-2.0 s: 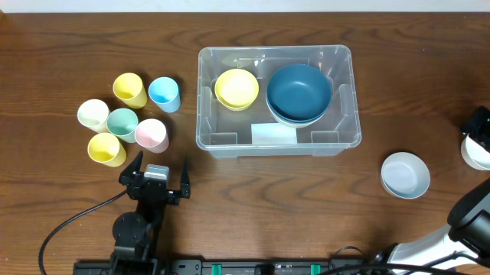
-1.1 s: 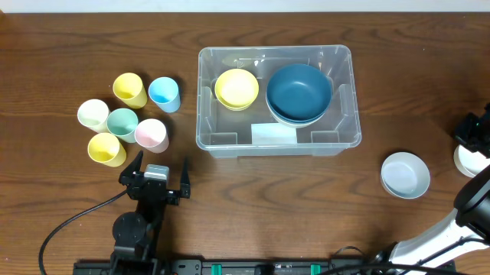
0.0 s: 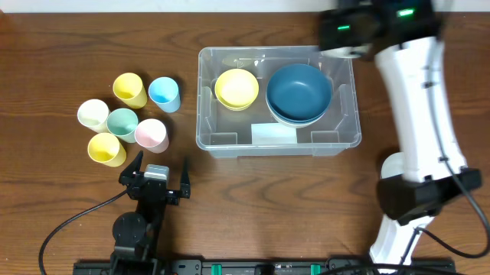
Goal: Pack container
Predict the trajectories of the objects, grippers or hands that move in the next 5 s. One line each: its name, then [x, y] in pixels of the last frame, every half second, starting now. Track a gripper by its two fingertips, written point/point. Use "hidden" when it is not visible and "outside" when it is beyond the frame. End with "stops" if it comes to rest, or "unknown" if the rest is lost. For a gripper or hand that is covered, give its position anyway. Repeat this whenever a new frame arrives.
small white bowl: [345, 38] hidden hidden [237, 87] stops
small grey-blue bowl: [405, 175] [405, 175] [405, 175] [405, 175] [405, 175] [405, 175] [405, 175] [405, 175] [405, 175] [408, 174] [416, 166]
robot's right gripper: [306, 34]/[306, 34] [227, 74]/[227, 74] [225, 87]/[225, 87] [216, 95]/[232, 84] [276, 79]/[298, 70] [380, 97]/[403, 100] [416, 120]/[435, 132] [387, 139]/[399, 151] [388, 154]/[397, 164] [393, 157]/[394, 158] [396, 155]/[396, 155]

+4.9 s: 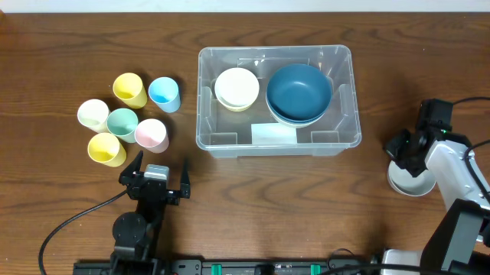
small grey-blue bowl: [411, 173] [434, 135] [377, 81] hidden hidden hidden hidden hidden [237, 86] stops
robot's right gripper: [395, 156]/[395, 156] [420, 114]/[420, 114] [343, 75]/[343, 75] [245, 82]/[245, 82] [228, 91]/[228, 91] [221, 94]/[221, 94] [213, 101]/[230, 88] [223, 97]/[242, 84] [329, 59]/[372, 64] [424, 63]/[462, 90] [435, 64]/[470, 95]

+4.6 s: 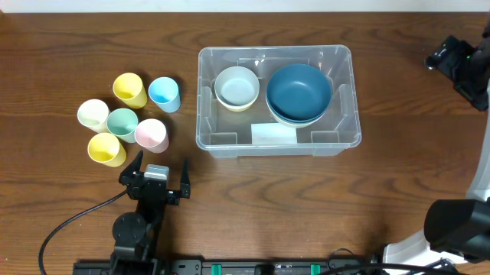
pink cup: [152, 135] [152, 135] [152, 135] [152, 135] [152, 135] [152, 135] [155, 141] [158, 145] hidden hidden hidden
robot's left gripper: [143, 152]/[184, 158] [140, 156]/[182, 162] [132, 126]/[178, 132] [148, 138]/[188, 142] [151, 138]/[185, 137] [159, 140]/[185, 139] [172, 138]/[173, 138] [165, 134]/[166, 134] [196, 119]/[197, 119] [267, 120]/[267, 120] [272, 130]/[272, 130]

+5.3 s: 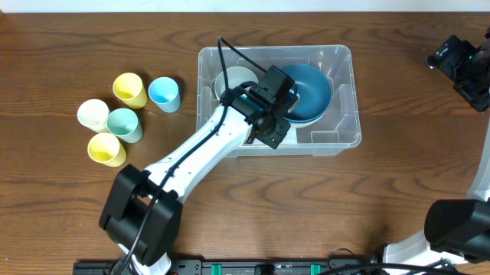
robot's left gripper: [272, 132]/[273, 133] [266, 127]/[282, 137] [255, 113]/[279, 127] [246, 106]/[265, 116] [242, 117]/[259, 125] [241, 119]/[256, 126] [246, 121]/[259, 127] [250, 124]/[258, 127] [255, 128]/[257, 129] [253, 132]/[254, 133] [252, 135]/[252, 135]

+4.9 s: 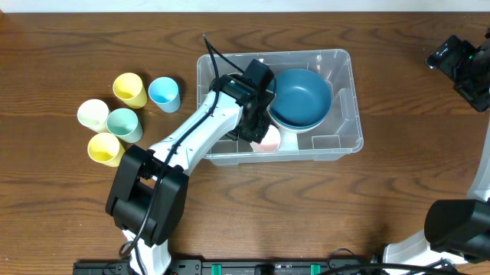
pink cup: [266, 137] [266, 137] [260, 138] [261, 131] [261, 125] [262, 129] stops
robot's left gripper: [252, 135]/[252, 135] [251, 133]/[252, 133] [245, 136]/[246, 136] [247, 119]/[248, 119] [244, 120]/[245, 121] [246, 124]/[246, 124] [233, 121]/[260, 130] [224, 113]/[256, 122] [150, 78]/[193, 76] [135, 84]/[172, 77] [150, 95]/[174, 91]

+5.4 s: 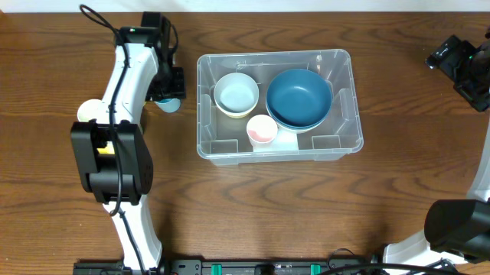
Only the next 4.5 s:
light blue cup: [165, 94] [165, 94] [162, 99] [151, 92] hidden [247, 119] [254, 121] [259, 123] [261, 125] [262, 127]
robot's left gripper: [160, 99]/[180, 98] [170, 97]/[179, 97] [174, 99]/[175, 99] [163, 91]/[163, 91] [200, 98]/[201, 98] [249, 121]/[250, 121] [262, 125]/[262, 125] [259, 119]/[270, 128] [231, 87]/[267, 110] [109, 43]/[156, 41]

